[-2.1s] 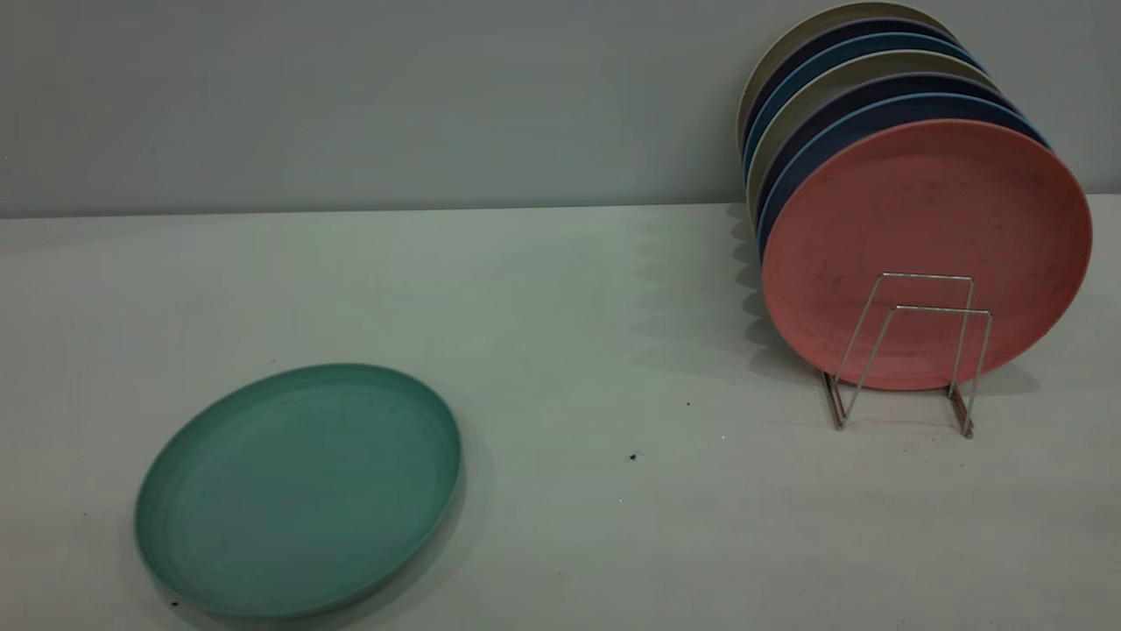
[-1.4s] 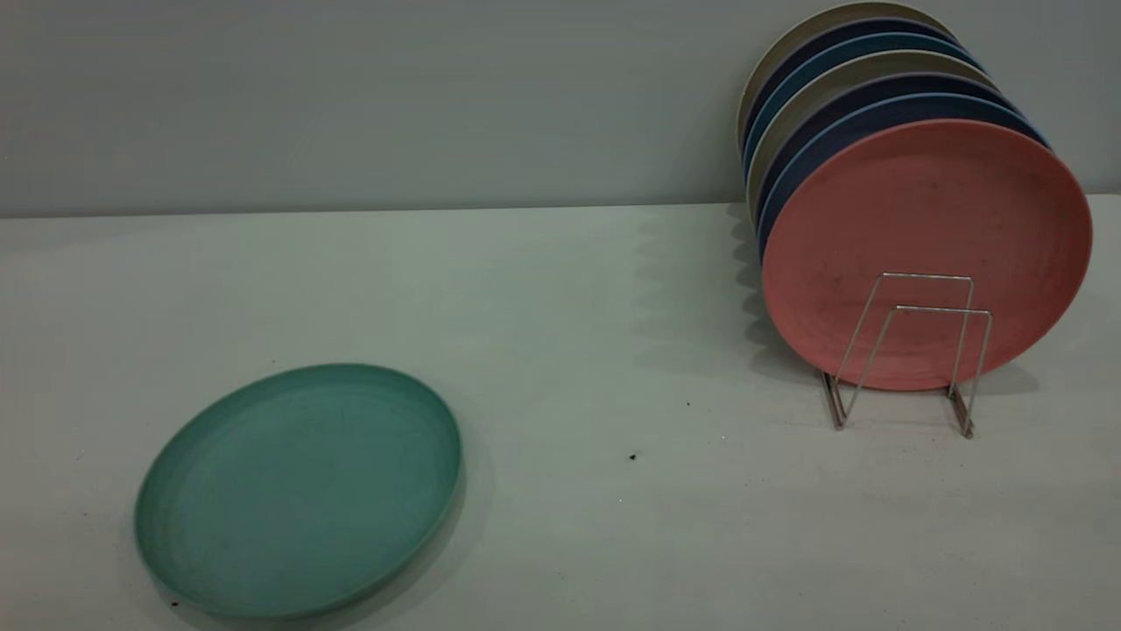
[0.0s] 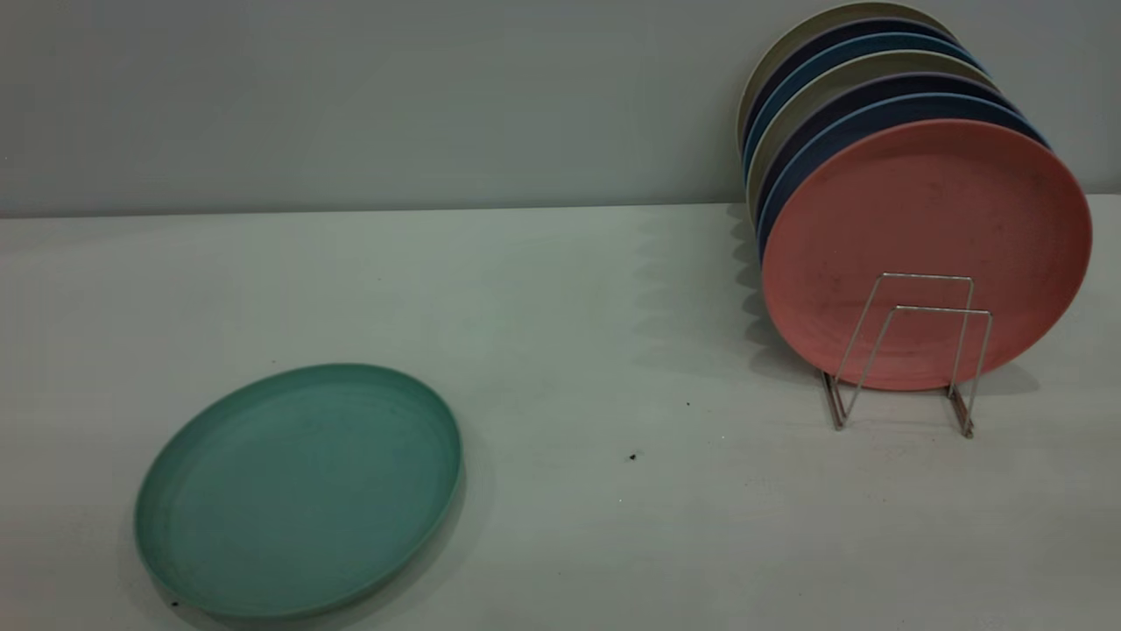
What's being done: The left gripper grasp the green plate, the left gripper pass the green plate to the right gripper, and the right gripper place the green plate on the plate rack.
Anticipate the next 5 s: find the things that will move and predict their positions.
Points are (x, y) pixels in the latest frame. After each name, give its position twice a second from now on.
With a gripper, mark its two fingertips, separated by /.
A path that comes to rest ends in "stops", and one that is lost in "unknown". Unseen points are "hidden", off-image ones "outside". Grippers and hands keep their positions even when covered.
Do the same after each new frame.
green plate: (300, 491) (300, 491) (300, 491) (300, 491) (300, 491) (300, 491) (331, 471) (380, 440) (428, 410) (486, 405) (531, 399)
robot's left gripper: outside outside outside (35, 386)/(117, 382) (91, 469)/(166, 467) (145, 508)/(210, 497) (182, 515)/(193, 512) (247, 482)/(249, 481) (294, 411)/(296, 410) (364, 419)/(365, 419) (404, 384)/(405, 384)
robot's right gripper: outside outside (921, 193)/(985, 213) (653, 330)/(716, 337) (638, 345)/(702, 350) (637, 335)/(702, 342) (617, 371)/(684, 391) (569, 371)/(626, 399) (627, 332)/(677, 364) (605, 338)/(656, 371) (619, 348)/(643, 363)

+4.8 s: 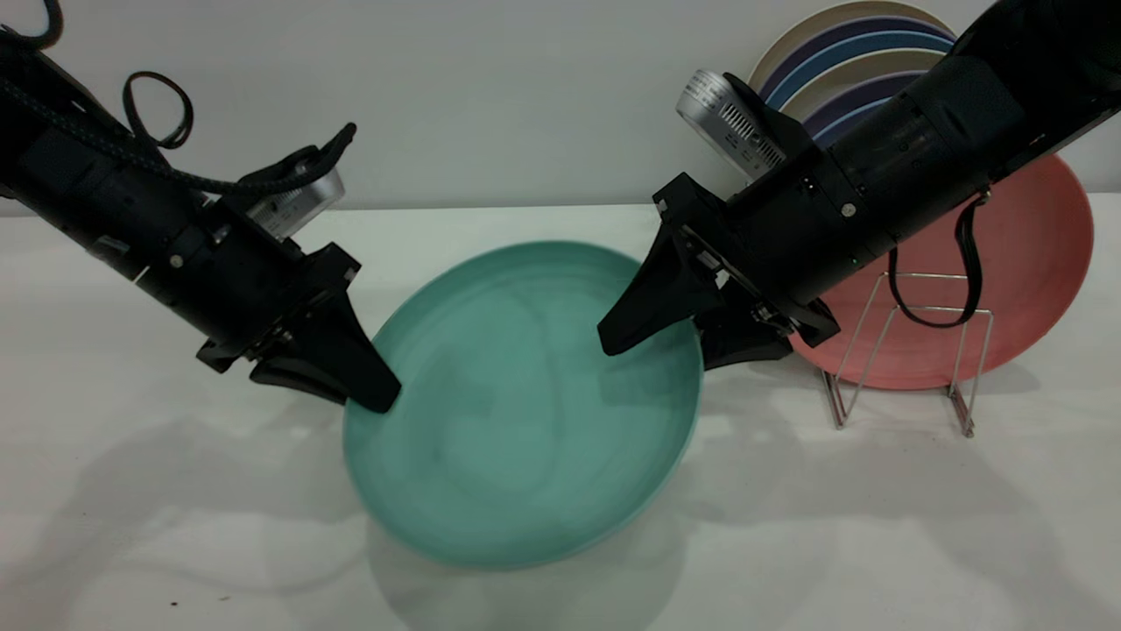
green plate: (522, 405) (546, 390) (569, 376) (593, 362) (719, 199) (845, 112) (917, 135) (942, 141) (960, 151) (969, 120) (964, 141)
robot's left gripper: (389, 401)/(391, 400) (412, 370)/(416, 367) (400, 383)/(441, 355) (353, 384)/(388, 354) (307, 374)/(340, 342) stops
robot's right gripper: (609, 341)/(653, 369) (631, 355)/(642, 362) (627, 355)/(637, 361) (677, 347)/(686, 352) (791, 164)/(796, 158) (921, 41)/(922, 27) (955, 54)/(955, 39) (1023, 55)/(1025, 41) (1016, 99)/(1017, 86) (1037, 25)/(1039, 10) (1020, 72)/(1021, 58)

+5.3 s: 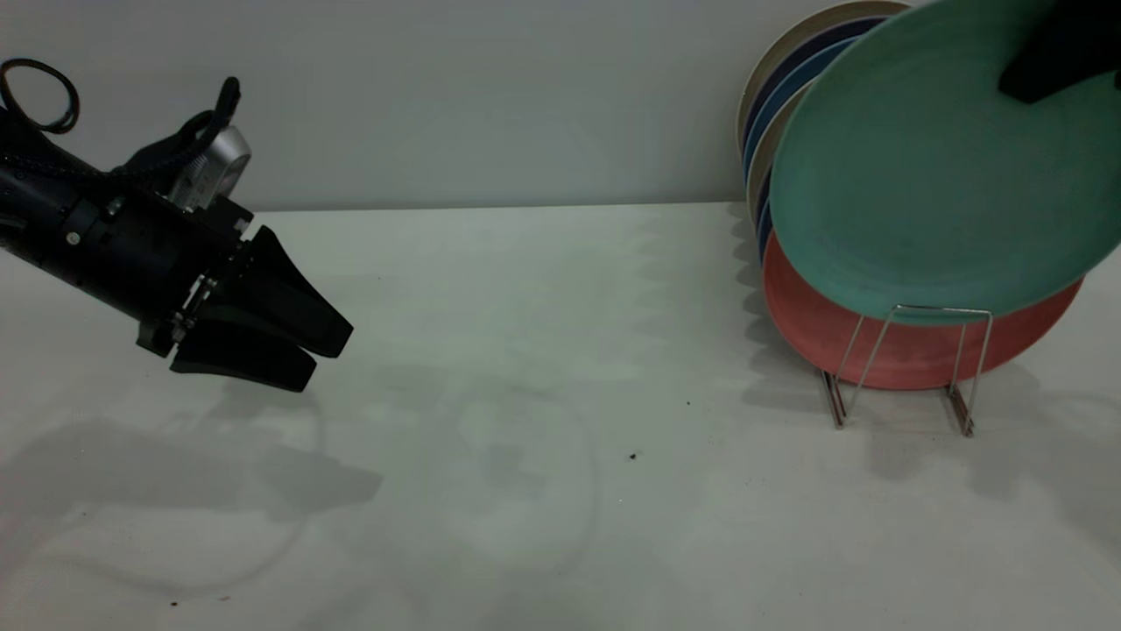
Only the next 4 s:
green plate: (962, 154) (927, 265) (941, 288) stops
robot's left gripper: (308, 377)/(341, 343) (309, 377)/(341, 343) (307, 332)/(334, 290) outside outside outside outside outside outside
robot's right gripper: (1016, 90)/(1017, 76) (995, 113)/(999, 85) (1021, 49)/(1031, 9) outside outside outside outside outside outside

